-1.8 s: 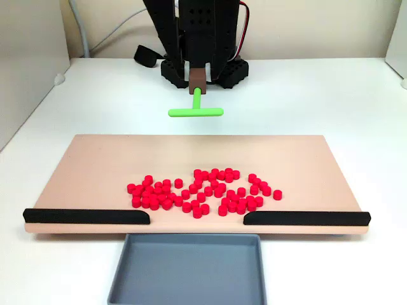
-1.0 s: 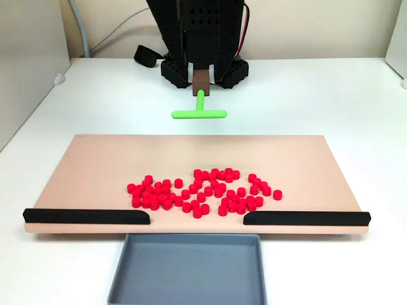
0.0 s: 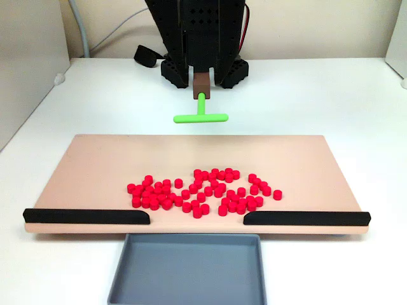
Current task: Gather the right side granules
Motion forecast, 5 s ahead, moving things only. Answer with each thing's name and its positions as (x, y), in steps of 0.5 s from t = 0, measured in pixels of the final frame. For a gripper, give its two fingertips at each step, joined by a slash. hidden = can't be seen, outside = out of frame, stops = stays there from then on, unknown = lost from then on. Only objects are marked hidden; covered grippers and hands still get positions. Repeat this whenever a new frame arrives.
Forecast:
green T-shaped pusher with brown handle: (201, 100) (191, 100) (180, 100) (162, 96) (130, 90) (101, 97) (84, 119) (83, 144) (83, 164) (87, 173) (92, 177)
gripper: (190, 81)/(204, 81) (190, 81)/(204, 81) (172, 82)/(186, 81) (136, 81)/(150, 79) (99, 75)/(110, 71) (69, 89)/(78, 84) (46, 108)/(56, 102) (51, 141)/(60, 134) (51, 158)/(60, 150) (50, 168)/(59, 160) (60, 174)/(69, 166)

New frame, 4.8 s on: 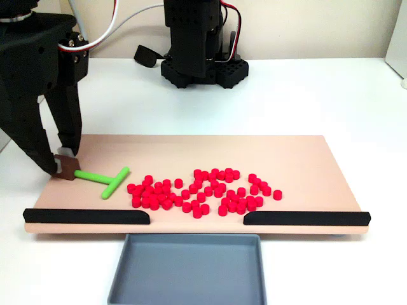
green T-shaped pusher with brown handle: (90, 176) (96, 179) (102, 182) (109, 185) (118, 187) (127, 188) (124, 168) (120, 144) (116, 119) (168, 109) (199, 105)
cluster of red granules: (155, 194) (156, 194) (157, 194) (160, 195) (168, 196) (176, 197) stops
single red granule: (167, 205) (168, 205) (169, 206) (171, 207) (176, 210) (187, 223) (202, 254) (214, 259) (226, 264) stops
gripper: (55, 172)/(63, 164) (61, 179)/(70, 171) (69, 183)/(77, 174) (77, 185)/(84, 176) (84, 187)/(91, 178) (95, 189)/(102, 180) (89, 187)/(96, 178) (54, 153)/(63, 146) (86, 107)/(100, 103) (148, 90)/(163, 89) (194, 85)/(208, 86)

